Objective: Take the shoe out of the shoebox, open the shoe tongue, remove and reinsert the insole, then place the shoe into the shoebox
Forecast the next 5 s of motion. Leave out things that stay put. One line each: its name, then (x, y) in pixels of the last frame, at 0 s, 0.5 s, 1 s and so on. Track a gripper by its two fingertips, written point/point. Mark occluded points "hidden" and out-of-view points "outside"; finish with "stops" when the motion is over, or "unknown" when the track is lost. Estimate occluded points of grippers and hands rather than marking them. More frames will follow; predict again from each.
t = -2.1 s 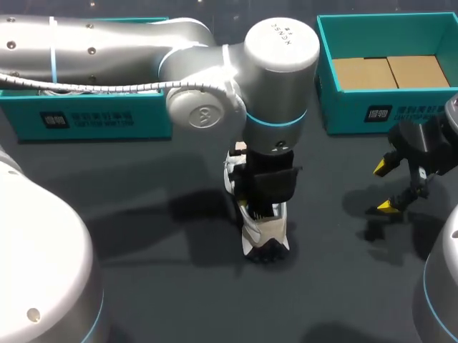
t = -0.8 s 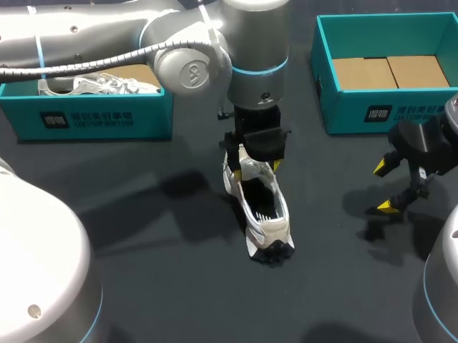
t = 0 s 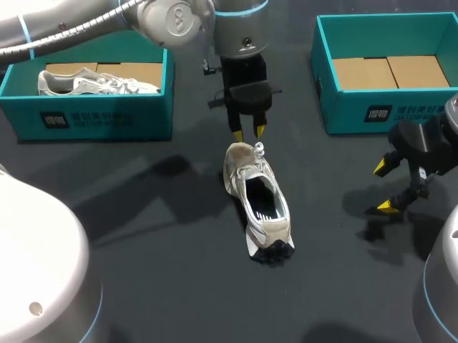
robot's left gripper: (254, 137)/(242, 140) (261, 167)/(248, 170) (264, 179)/(251, 182) (260, 196)/(250, 199) (266, 192)/(251, 196) (273, 182)/(232, 194) (273, 176)/(242, 201) (270, 187)/(257, 223) (262, 189)/(272, 227) (271, 197)/(285, 233) (271, 213)/(284, 247)

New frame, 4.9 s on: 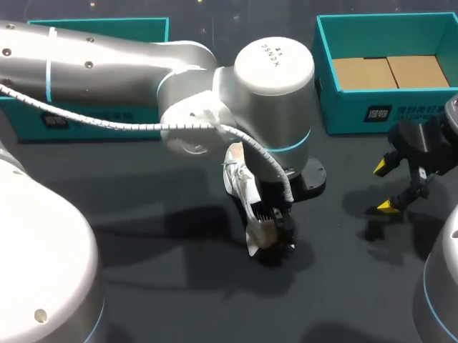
beige sneaker: (258, 204) (258, 204) (258, 204) (258, 204) (261, 191) (249, 141) (233, 108) (217, 76) (194, 49) (153, 22) (117, 3)
robot's left gripper: (271, 209)/(284, 244) (274, 225)/(284, 255) (272, 233)/(280, 258) (273, 243)/(276, 255) (275, 242)/(277, 248) (262, 189)/(264, 195) (239, 135)/(241, 141) (226, 103)/(228, 109) (217, 94)/(219, 100) (166, 61)/(167, 66) (124, 29)/(125, 34)

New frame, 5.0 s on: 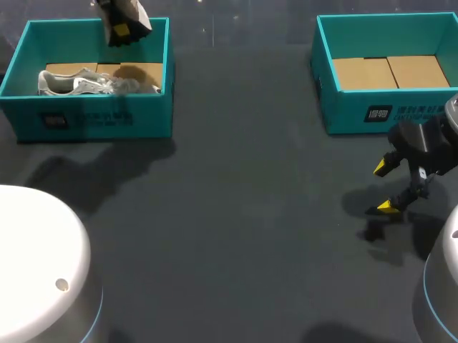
beige sneaker: (117, 3) (105, 3) (70, 1) (55, 1) (57, 1) (62, 3) (68, 7) (77, 17) (86, 34) (91, 41) (98, 47)
robot's left gripper: (124, 29)/(125, 34) (112, 31)/(113, 35) (62, 15)/(62, 19) (35, 13)/(32, 17) (31, 11)/(26, 14) (17, 14)/(10, 17) (19, 13)/(12, 13) (19, 19)/(12, 19) (31, 34)/(24, 33) (36, 44)/(29, 43) (45, 50)/(39, 49)

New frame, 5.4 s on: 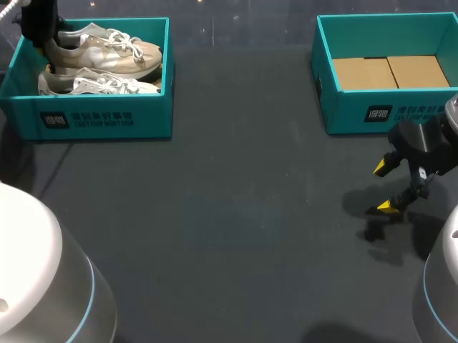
beige sneaker: (103, 53) (106, 58) stops
robot's left gripper: (51, 56)/(45, 55) (56, 61)/(50, 60) (59, 63)/(53, 62) (67, 64)/(52, 62) (74, 55)/(42, 52) (63, 39)/(29, 38) (49, 44)/(13, 44) (49, 69)/(13, 68) (53, 77)/(18, 76) (56, 87)/(25, 85) (56, 96)/(30, 95)

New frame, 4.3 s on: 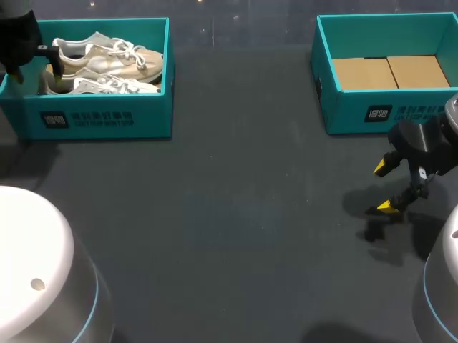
white sneaker with navy logo: (98, 91) (98, 91) (98, 91) (98, 91) (95, 84) (87, 66) (75, 39) (70, 24) (81, 40) (112, 86) (142, 119)
robot's left gripper: (57, 83)/(23, 82) (56, 92)/(29, 91) (57, 100)/(32, 98) (48, 101)/(42, 100) (41, 98)/(35, 97) (32, 74)/(26, 73) (9, 42)/(2, 42) outside (5, 41)/outside (37, 85)/(29, 84) (36, 101)/(27, 99)

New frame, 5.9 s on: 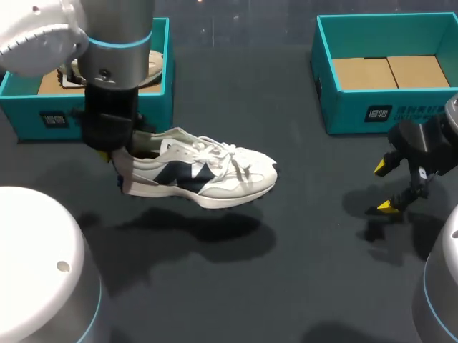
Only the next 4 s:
white sneaker with navy logo: (195, 170) (219, 188) (243, 205) (264, 221) (275, 227) (282, 230) stops
robot's left gripper: (116, 162)/(109, 160) (129, 165)/(121, 163) (168, 201)/(160, 199) (191, 212)/(184, 211) (207, 219)/(200, 218) (211, 221)/(204, 220) (214, 222)/(205, 221) (233, 219)/(196, 215) (222, 205)/(177, 214)

